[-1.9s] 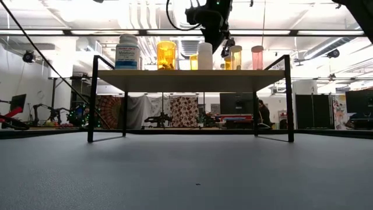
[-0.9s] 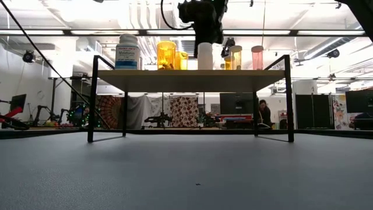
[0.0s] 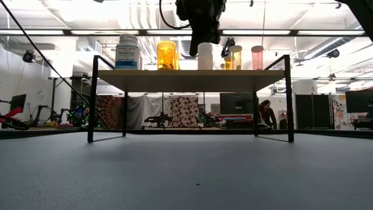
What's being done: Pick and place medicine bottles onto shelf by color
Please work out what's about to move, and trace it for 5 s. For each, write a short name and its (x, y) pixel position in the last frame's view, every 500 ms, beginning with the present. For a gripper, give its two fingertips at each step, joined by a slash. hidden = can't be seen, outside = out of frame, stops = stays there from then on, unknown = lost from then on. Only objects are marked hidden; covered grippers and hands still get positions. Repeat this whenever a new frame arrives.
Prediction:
robot's right gripper: (193, 56)/(193, 56) (182, 58)/(182, 58) (180, 56)/(180, 56) (188, 10)/(188, 10) outside outside outside outside outside outside outside

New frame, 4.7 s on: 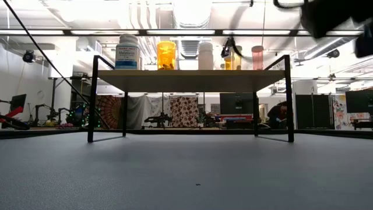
robot's right gripper: outside outside outside (201, 36)/(205, 40) (205, 58)/(208, 60) (205, 58)/(207, 60) (204, 62)/(206, 65) (202, 52)/(205, 56) (201, 57)/(201, 57) (202, 58)/(202, 58) (201, 54)/(202, 54)

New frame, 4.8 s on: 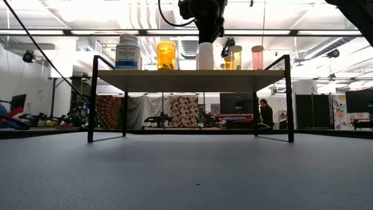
small white labelled bottle: (133, 60) (133, 60) (133, 60) (133, 60) (135, 60) (138, 60) (141, 59) (141, 59) (139, 59) stops
robot's left gripper: outside outside outside outside (117, 19)/(117, 19) (112, 57)/(112, 57) (128, 56)/(128, 56) (134, 35)/(134, 35) (136, 43)/(136, 43) (139, 35)/(139, 35) (135, 44)/(135, 44)
robot's right gripper: (202, 56)/(202, 56) (199, 35)/(199, 35) outside outside outside outside stops

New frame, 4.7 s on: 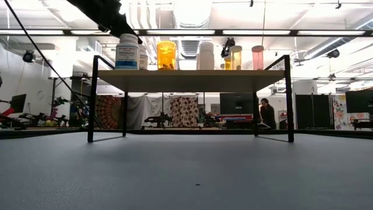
robot's left gripper: (141, 43)/(141, 43) (133, 40)/(133, 40) (133, 21)/(133, 21) outside outside outside (135, 1)/(135, 1) (118, 8)/(118, 8) (107, 13)/(107, 13) (114, 34)/(114, 34) (119, 72)/(119, 72)
robot's right gripper: outside outside outside outside outside outside outside outside outside (288, 54)/(288, 54) (293, 58)/(293, 58)

